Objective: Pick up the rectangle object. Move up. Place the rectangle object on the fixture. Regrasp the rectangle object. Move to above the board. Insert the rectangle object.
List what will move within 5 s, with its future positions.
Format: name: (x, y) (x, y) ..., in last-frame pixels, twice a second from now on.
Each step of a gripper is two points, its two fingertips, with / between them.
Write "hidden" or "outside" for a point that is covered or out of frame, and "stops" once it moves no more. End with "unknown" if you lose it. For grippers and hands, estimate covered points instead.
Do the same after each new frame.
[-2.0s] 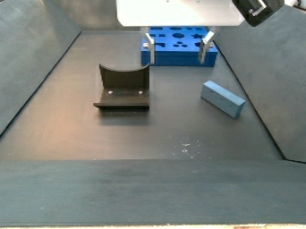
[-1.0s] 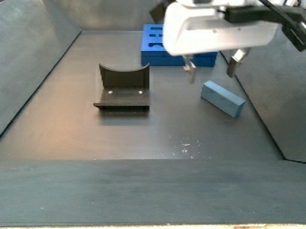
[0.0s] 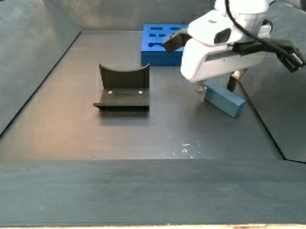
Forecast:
light blue rectangular block: (223, 99) (225, 98) (223, 97) (221, 97) (226, 86) (229, 76) (234, 57) (239, 39) (244, 20) (217, 20) (189, 20)
white robot gripper: (202, 102)/(230, 91) (211, 102)/(223, 96) (209, 100)/(221, 95) (207, 101)/(219, 95) (211, 90)/(224, 84) (213, 80)/(227, 74) (216, 63)/(230, 56) (218, 45)/(234, 38) (221, 27)/(238, 20) (198, 27)/(215, 22) (176, 26)/(193, 24)

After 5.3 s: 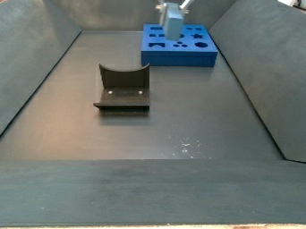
light blue rectangular block: (173, 21) (157, 22) (142, 23) (128, 23) (122, 24) (123, 36) (124, 64) (124, 79) stops
white robot gripper: (162, 25)/(180, 25) (147, 25)/(165, 24) (132, 24)/(150, 24) (119, 24)/(137, 24) (113, 25)/(131, 25) (115, 34)/(132, 34) (116, 56)/(132, 56) (114, 64)/(134, 64) (109, 54)/(139, 54) (103, 44)/(144, 44) (100, 23)/(145, 20)

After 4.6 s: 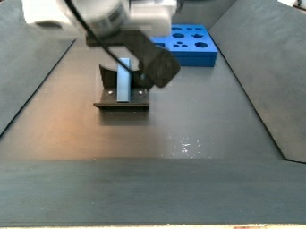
white robot gripper: (102, 42)/(145, 42) (100, 19)/(145, 15) (99, 10)/(144, 5) (99, 11)/(143, 6) (99, 13)/(144, 6) (99, 14)/(145, 5) (97, 13)/(145, 5) (96, 12)/(145, 5) (95, 10)/(144, 5) (94, 8)/(144, 5) (97, 21)/(145, 18)

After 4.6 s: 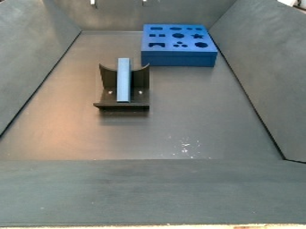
light blue rectangular block: (124, 80) (124, 80) (124, 80) (124, 80) (125, 79) (126, 78) (130, 56) (134, 27) (138, 0) (151, 0) (161, 0)
white robot gripper: (94, 7)/(144, 5) (97, 24)/(145, 21) (101, 41)/(146, 38) (104, 58)/(146, 55) (111, 68)/(140, 66) (118, 78)/(133, 77) (122, 56)/(138, 54) (124, 26)/(143, 25) outside outside outside

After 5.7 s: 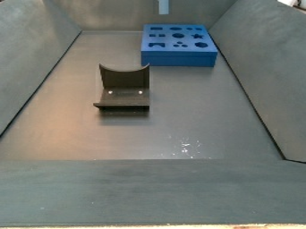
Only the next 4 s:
light blue rectangular block: (164, 0) (166, 0) (167, 0) (166, 0) (165, 1) (165, 5) (165, 8) (163, 10) (157, 11)
white robot gripper: outside outside outside outside outside (160, 2)/(171, 5) (160, 6)/(170, 9) (159, 8)/(167, 12) (155, 9)/(161, 13)

